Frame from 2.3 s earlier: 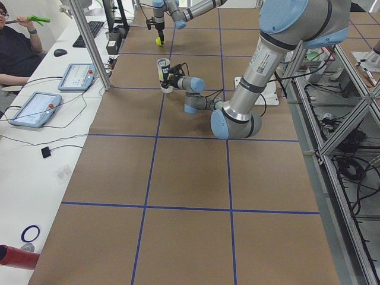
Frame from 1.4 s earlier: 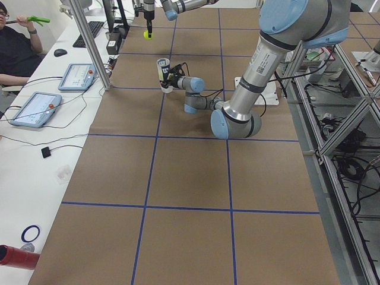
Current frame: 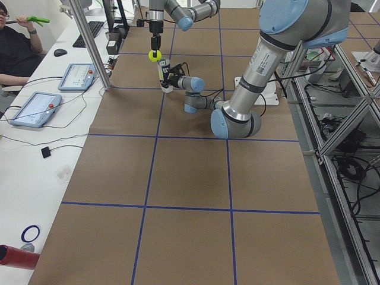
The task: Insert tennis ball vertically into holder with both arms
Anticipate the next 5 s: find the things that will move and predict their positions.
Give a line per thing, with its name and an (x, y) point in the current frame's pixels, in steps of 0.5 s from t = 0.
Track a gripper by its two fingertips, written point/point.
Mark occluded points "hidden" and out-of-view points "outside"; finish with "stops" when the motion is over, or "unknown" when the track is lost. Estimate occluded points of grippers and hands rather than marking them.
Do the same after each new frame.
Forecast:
yellow tennis ball: (155, 56) (159, 57) (163, 58) (163, 60) (163, 62) (164, 64) (165, 74) (168, 90) stops
robot's left gripper: (161, 81)/(168, 77) (161, 82)/(168, 77) (161, 82)/(168, 77) (161, 82)/(168, 77) (161, 82)/(168, 77) (161, 83)/(168, 78) (161, 83)/(169, 79) (161, 84)/(169, 79) (160, 84)/(170, 78) (160, 85)/(170, 78) (162, 89)/(173, 83)
robot's right gripper: (156, 59)/(158, 57) (160, 62)/(162, 60) (165, 62)/(167, 59) (166, 62)/(168, 59) (165, 61)/(168, 57) (163, 57)/(167, 54) (162, 56)/(166, 53) stops

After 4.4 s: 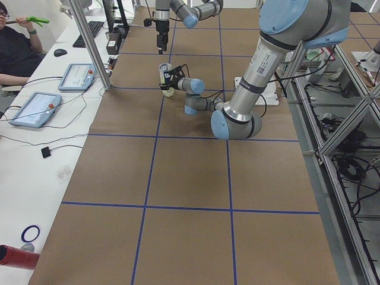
robot's left gripper: (160, 84)/(170, 78) (162, 89)/(172, 82) (164, 93)/(174, 87) (170, 100)/(181, 93) (160, 107)/(172, 99) (150, 119)/(161, 107) (135, 147)/(146, 135) (146, 173)/(156, 158) (158, 189)/(168, 171) (160, 192)/(168, 173) (161, 195)/(168, 175)
robot's right gripper: (162, 56)/(165, 53) (163, 54)/(166, 51) (163, 52)/(167, 49) (161, 48)/(165, 45) (160, 39)/(161, 35) (163, 27)/(163, 22) (173, 20)/(171, 15) (180, 12)/(178, 7) (182, 11)/(181, 6) (186, 6)/(185, 2) (188, 5)/(187, 1)

